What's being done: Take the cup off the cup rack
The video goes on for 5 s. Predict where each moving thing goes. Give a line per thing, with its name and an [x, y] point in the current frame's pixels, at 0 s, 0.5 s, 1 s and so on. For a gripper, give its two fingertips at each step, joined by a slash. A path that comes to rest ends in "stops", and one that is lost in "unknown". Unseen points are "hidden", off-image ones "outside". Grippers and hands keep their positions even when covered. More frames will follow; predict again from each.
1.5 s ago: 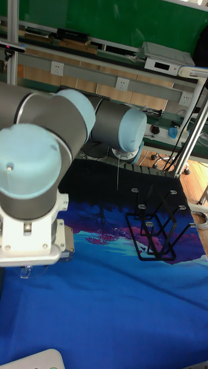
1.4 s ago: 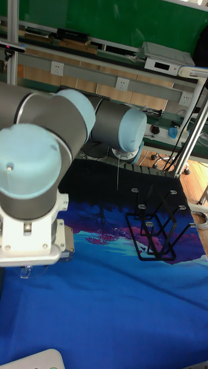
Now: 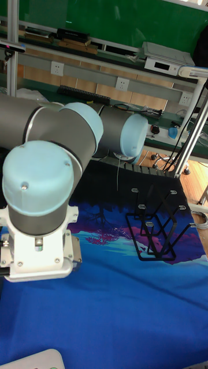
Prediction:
clear glass cup with handle: hidden hidden hidden hidden hidden hidden [32, 261] [34, 253] [35, 243] [28, 241] [15, 243]
robot gripper: [31, 269]/[55, 268] [34, 296]/[58, 293] [35, 311]/[59, 307] [32, 305]/[56, 302] [31, 297]/[55, 295] [32, 284]/[55, 281] [27, 258]/[49, 257] [27, 246]/[49, 244] [26, 230]/[48, 229] [21, 223]/[42, 223] [12, 223]/[32, 225]

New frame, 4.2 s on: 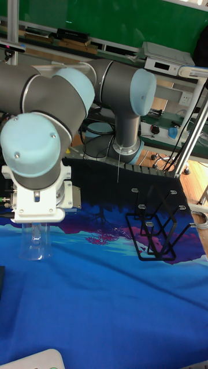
clear glass cup with handle: [36, 239] [23, 241] [10, 244] [2, 245] hidden hidden hidden hidden hidden hidden hidden
robot gripper: [26, 224]/[47, 222] [17, 223]/[38, 224] [9, 223]/[28, 225] [4, 222]/[22, 226] outside outside outside outside outside outside outside

